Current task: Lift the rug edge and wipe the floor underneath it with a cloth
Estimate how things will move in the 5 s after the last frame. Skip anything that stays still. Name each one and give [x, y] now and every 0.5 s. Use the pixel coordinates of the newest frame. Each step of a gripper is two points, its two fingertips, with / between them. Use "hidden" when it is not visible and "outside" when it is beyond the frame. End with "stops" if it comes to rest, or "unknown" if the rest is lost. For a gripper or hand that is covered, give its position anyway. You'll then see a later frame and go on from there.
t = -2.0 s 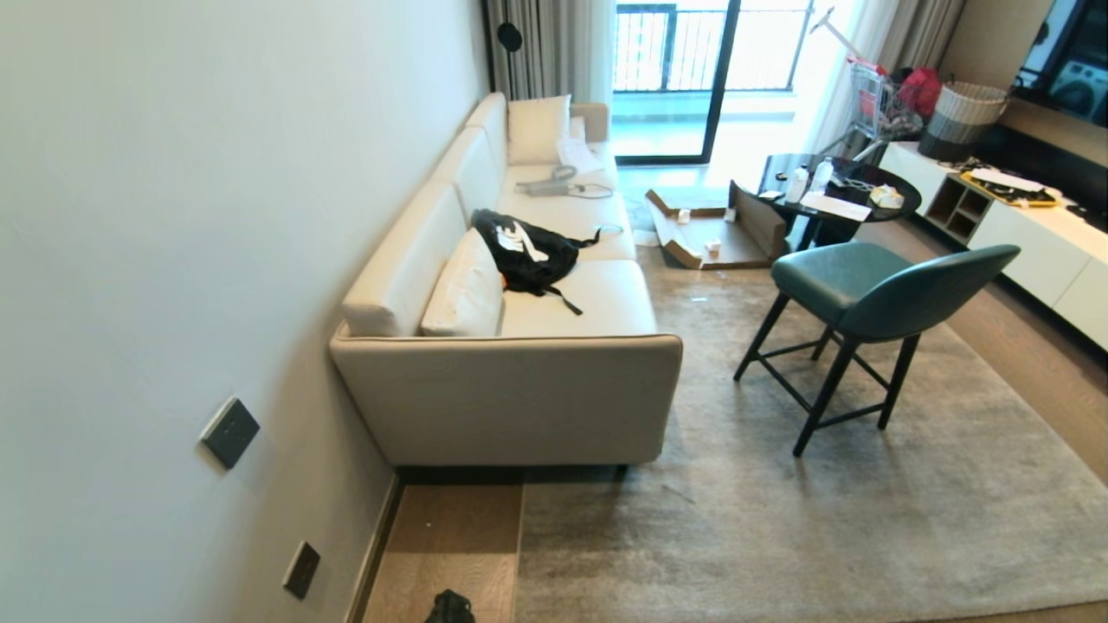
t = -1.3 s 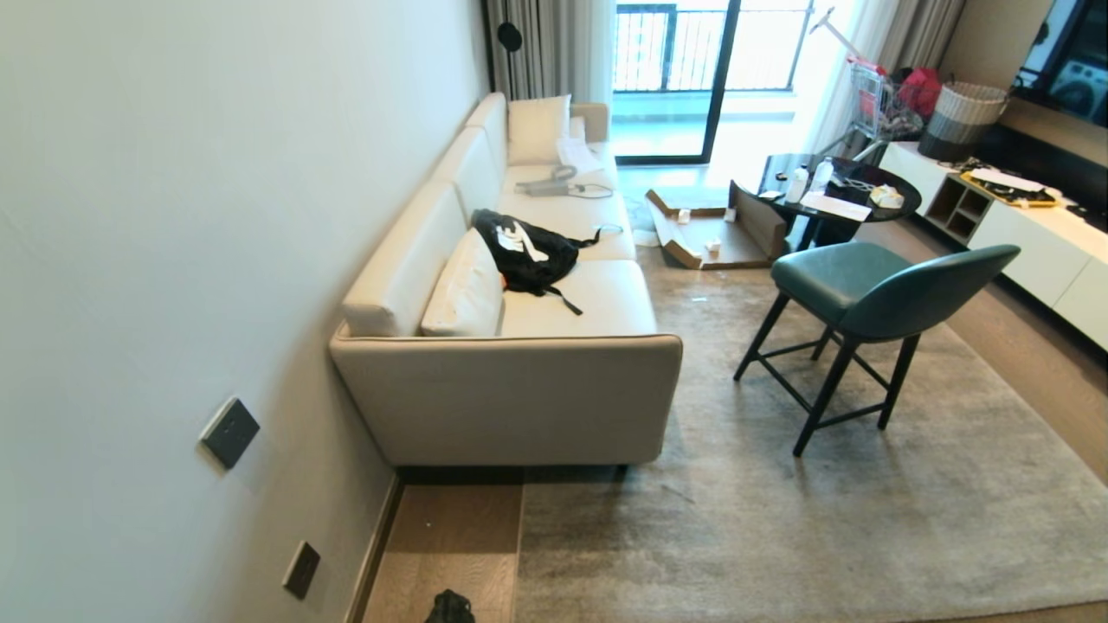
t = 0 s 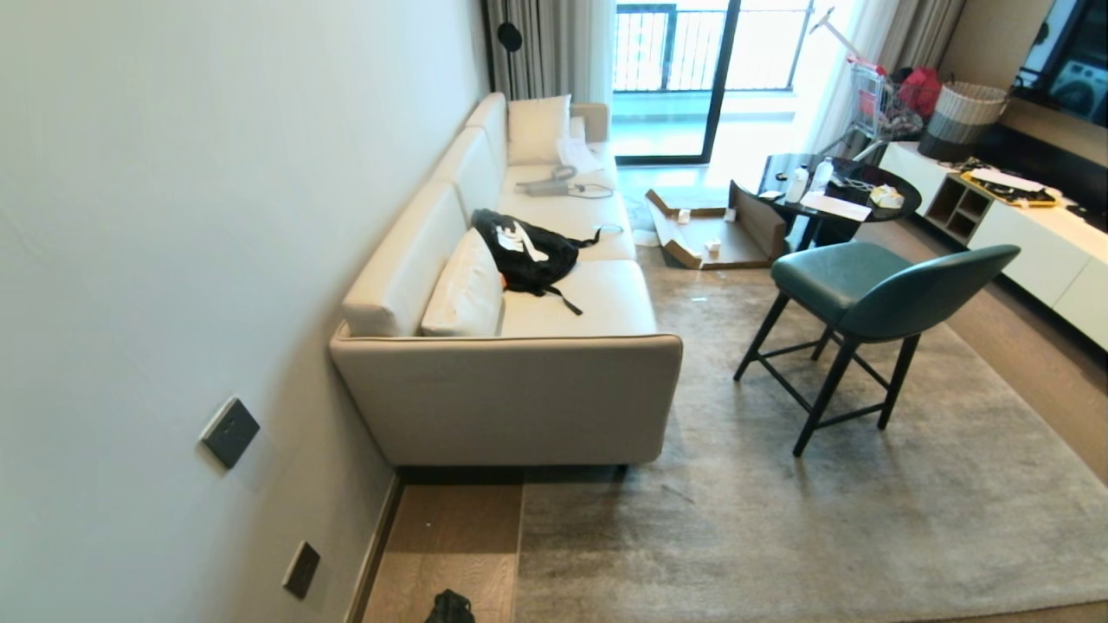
dark gray and white cloth: [448, 620] [448, 620] [448, 619] [445, 614] [440, 610] [436, 601] [430, 593] [424, 584] [419, 579] stops

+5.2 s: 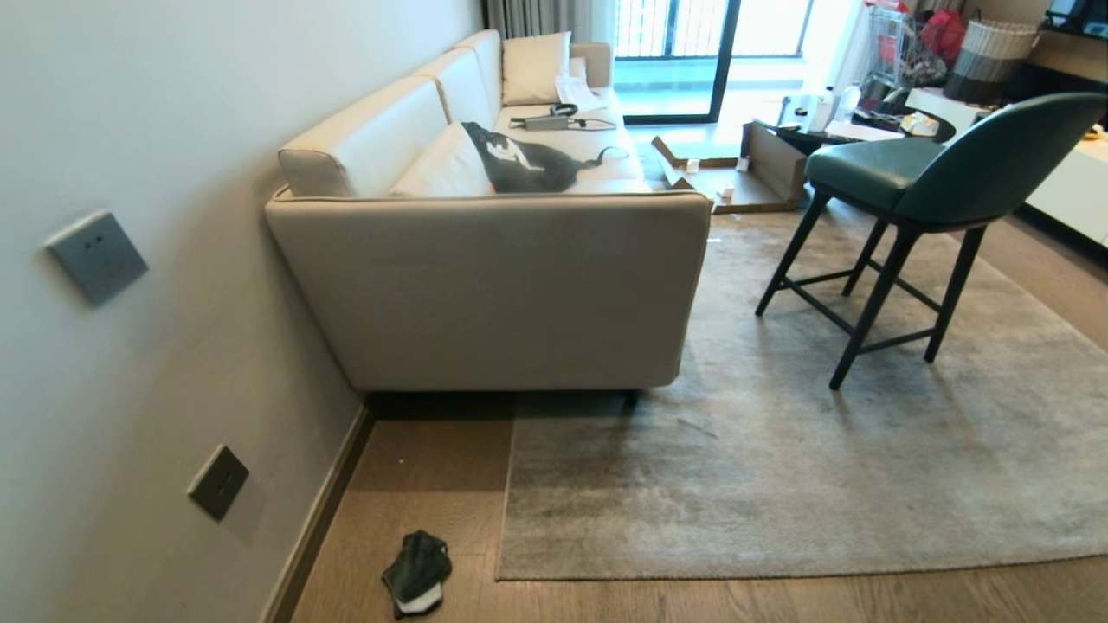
dark gray and white cloth: [417, 573] [417, 573] [417, 573] [417, 573] [417, 573] [417, 573] [417, 573] [417, 573] [417, 564] [416, 555] [415, 542]

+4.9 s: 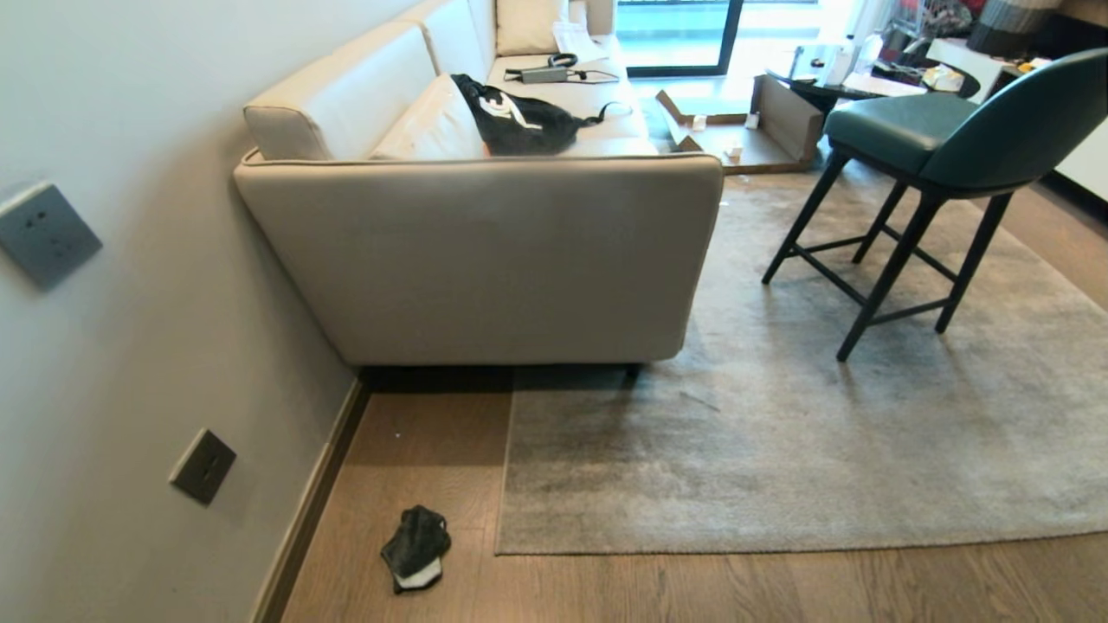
dark gray and white cloth: [415, 549] [413, 524] [411, 499] [407, 475] [402, 452] [394, 430] [385, 409] [374, 389] [359, 370] [341, 351] [325, 337]

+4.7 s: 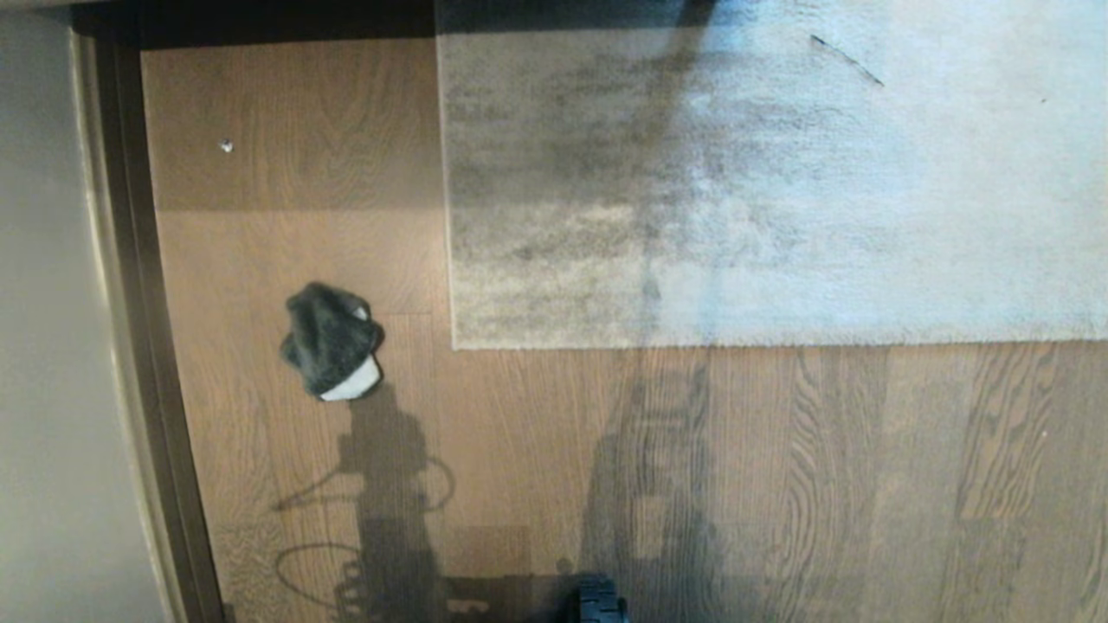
dark gray and white cloth: [332, 343] [318, 332] [310, 325] stops
robot's left gripper: outside outside outside outside outside outside outside [104, 519]/[107, 519] [159, 329]/[162, 329] [168, 290]/[211, 287] [164, 292]/[243, 285]

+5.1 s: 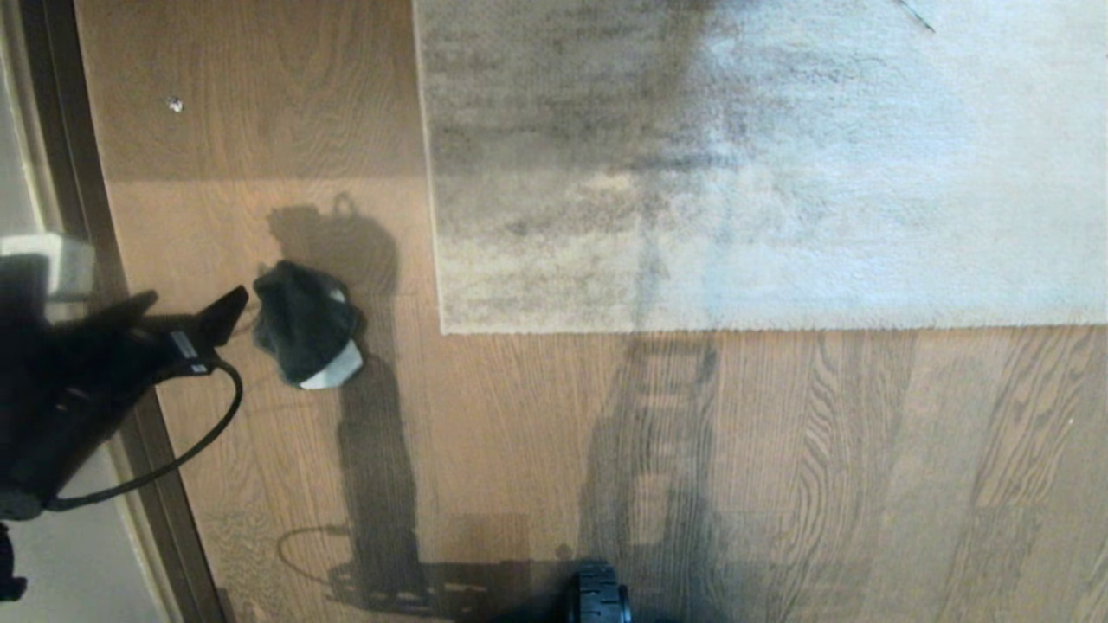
robot's left gripper: [169, 298]/[252, 291] [192, 314]/[279, 308] [225, 340]/[308, 334] [244, 345]/[323, 339] [250, 326]/[329, 321] [251, 310]/[330, 305] [262, 315]/[339, 313] [275, 320]/[350, 318] [279, 322]/[353, 321] [259, 306]/[338, 304] [226, 319]/[312, 315]

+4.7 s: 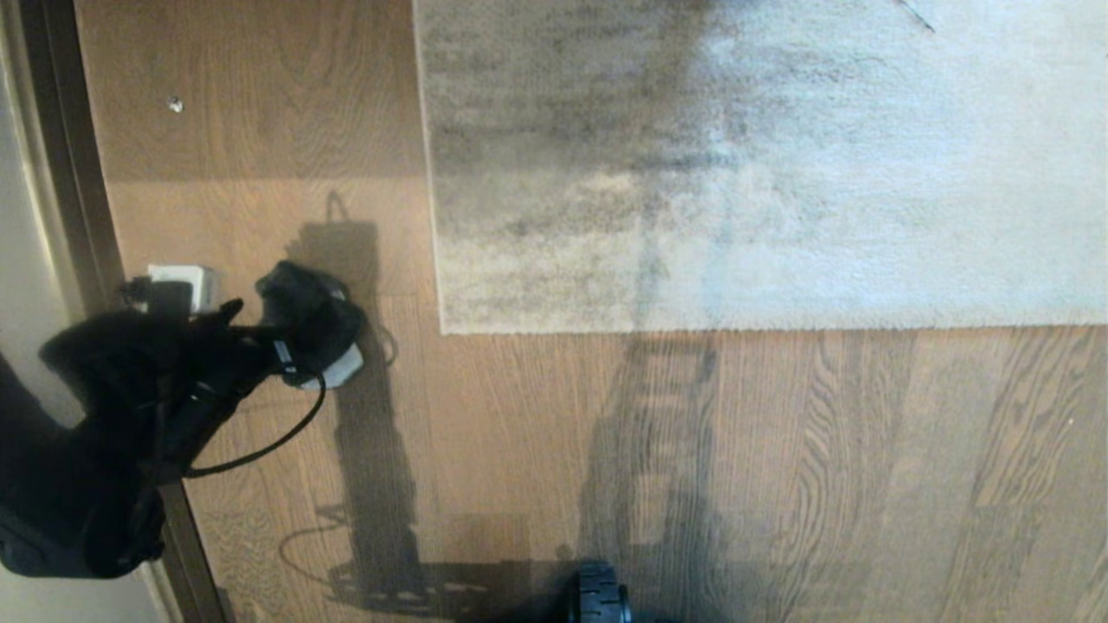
dark gray and white cloth: [312, 325] [312, 325] [312, 325] [312, 325] [313, 325] [309, 325] [303, 318] [277, 318] [219, 331] [154, 370] [111, 415]
robot's left gripper: [249, 308]/[331, 305] [224, 320]/[310, 316] [241, 311]/[323, 308] [269, 311]/[346, 309] [279, 319]/[353, 317] [301, 318]/[333, 317] [308, 311]/[314, 311] [285, 314]/[292, 314] [237, 320]/[245, 320] [184, 359]/[194, 359] [107, 468]/[117, 469]

